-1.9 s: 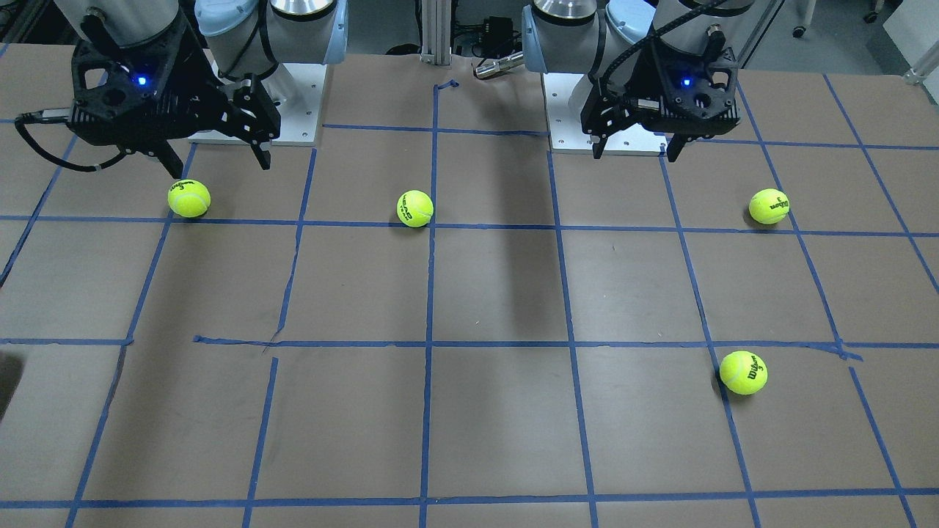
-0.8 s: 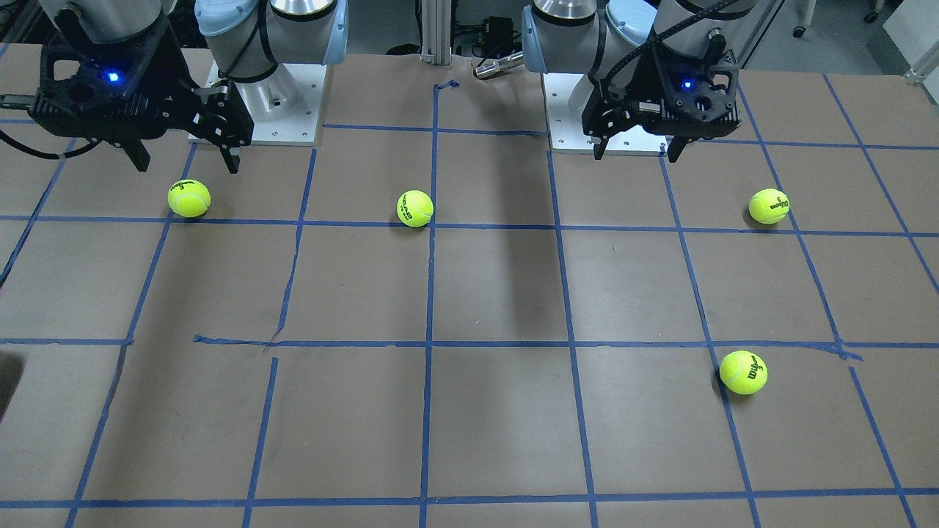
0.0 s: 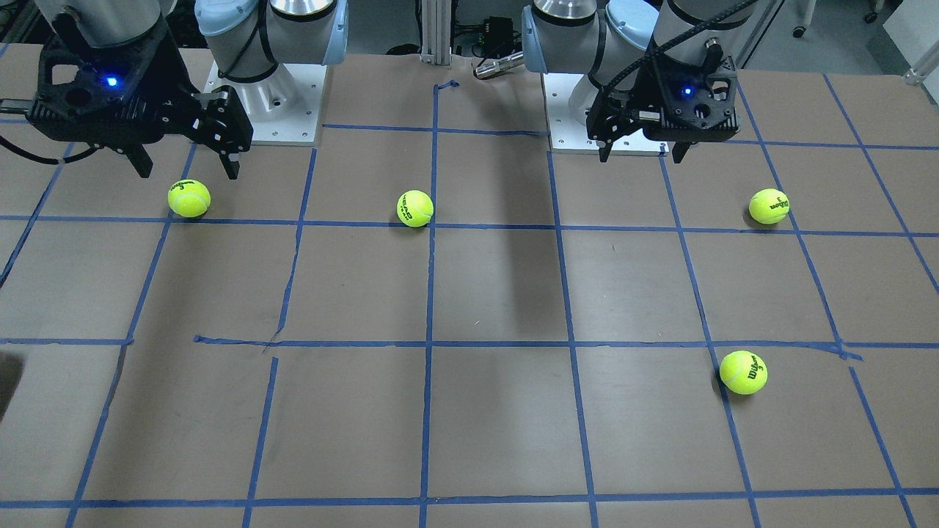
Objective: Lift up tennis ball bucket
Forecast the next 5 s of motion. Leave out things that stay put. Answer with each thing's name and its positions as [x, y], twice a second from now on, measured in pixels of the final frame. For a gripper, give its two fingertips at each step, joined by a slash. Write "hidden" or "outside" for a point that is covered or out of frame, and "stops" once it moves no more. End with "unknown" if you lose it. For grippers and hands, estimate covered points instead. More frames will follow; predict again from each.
robot's right gripper: [233, 175]/[153, 174] [229, 177]/[149, 174] [228, 179]/[149, 172] [184, 195]/[101, 188] [61, 241]/outside outside outside outside outside outside outside

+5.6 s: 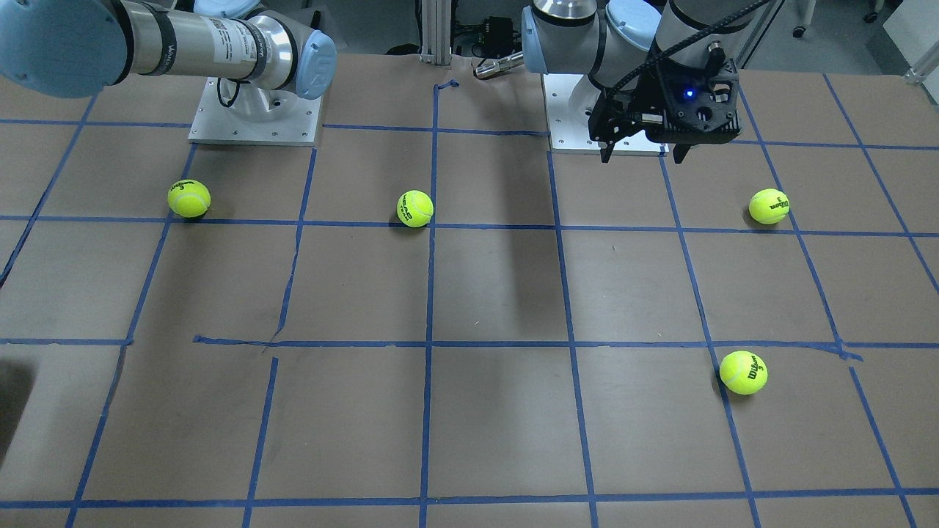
clear tennis ball can with white label: hidden hidden [19, 392] hidden hidden hidden [454, 378] [456, 387] stops
robot's left gripper: [673, 159]/[606, 159] [683, 159]/[617, 161] [719, 162]/[651, 160] [790, 159]/[725, 166] [806, 159]/[744, 168] [805, 160]/[744, 169] [806, 160]/[745, 170] [804, 161]/[744, 171] [805, 161]/[745, 171] [798, 170]/[738, 179] [743, 210]/[692, 209]
robot's right gripper: outside outside [58, 456]/outside [262, 434]/[203, 476] [425, 396]/[393, 443] [509, 361]/[501, 407] [527, 344]/[532, 387] [520, 348]/[529, 390] [514, 344]/[523, 394] [496, 343]/[498, 400] [408, 307]/[388, 372]

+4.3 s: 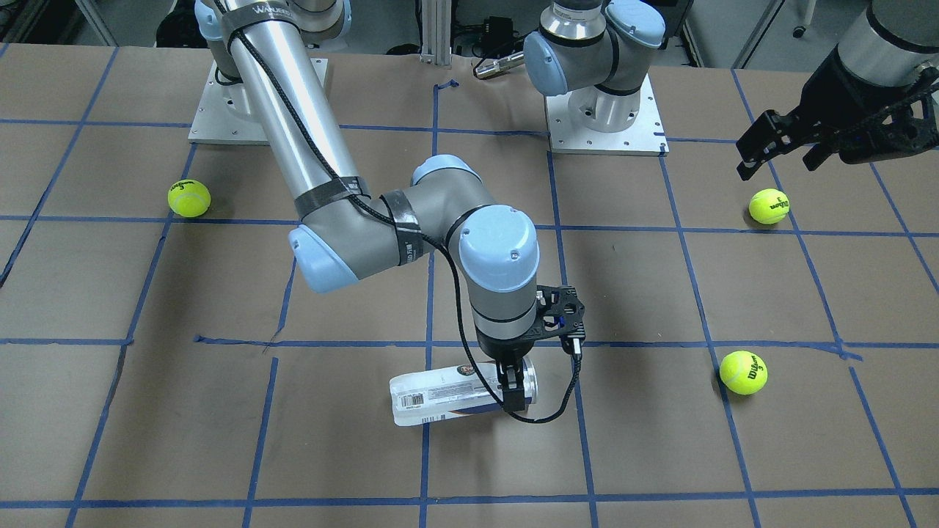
clear tennis ball can with white label: [462, 392] [462, 392] [462, 392] [462, 392] [462, 392] [460, 392] [456, 393] [451, 394] [459, 398] [469, 407] [483, 413]
robot's left gripper: [803, 166]/[743, 175] [769, 188]/[714, 192] [699, 259]/[654, 251] [638, 316]/[599, 303] [602, 356]/[565, 343] [556, 369]/[522, 355] [529, 370]/[500, 356] [503, 366]/[480, 357] [482, 374]/[478, 374] [481, 400]/[478, 402] [531, 367]/[527, 367]
robot's right gripper: [508, 344]/[514, 397] [451, 325]/[442, 388] [327, 275]/[291, 342] [207, 241]/[142, 305] [177, 196]/[91, 241] [208, 178]/[115, 201] [230, 164]/[142, 169] [238, 155]/[153, 155] stops

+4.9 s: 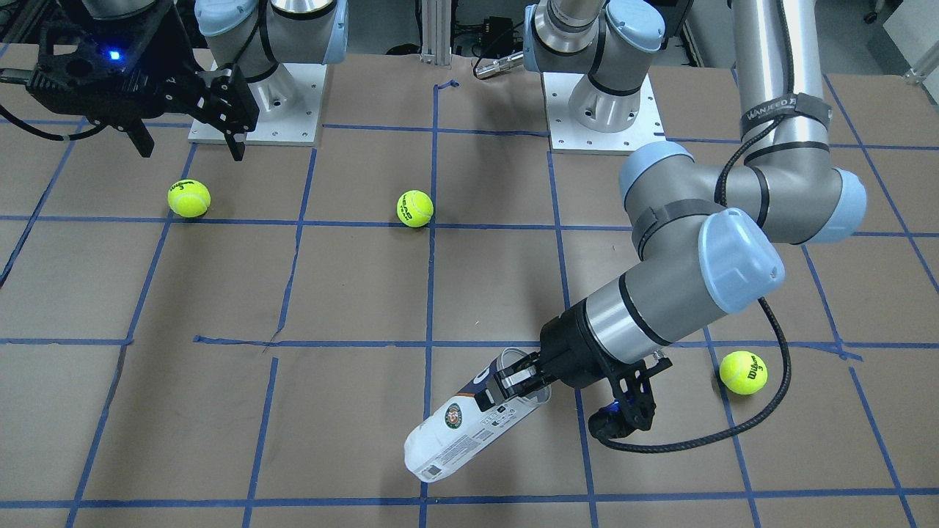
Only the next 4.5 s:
clear tennis ball can with white label: [477, 415] [497, 409] [518, 403] [533, 397] [530, 389] stops
robot's left gripper: [511, 383]/[507, 384] [562, 348]/[558, 347] [552, 365]/[548, 364] [535, 374]/[531, 373] [535, 366]/[504, 356] [552, 338]/[483, 320] [588, 273]/[512, 259] [677, 237]/[601, 231] [705, 203]/[633, 200] [707, 194]/[636, 191]
robot's right gripper: [238, 157]/[155, 154] [241, 159]/[159, 156] [242, 159]/[160, 157] [242, 160]/[160, 157] [243, 161]/[162, 158] [243, 161]/[162, 158] [243, 161]/[162, 158] [243, 164]/[164, 162] [250, 174]/[173, 174] [254, 178]/[175, 179]

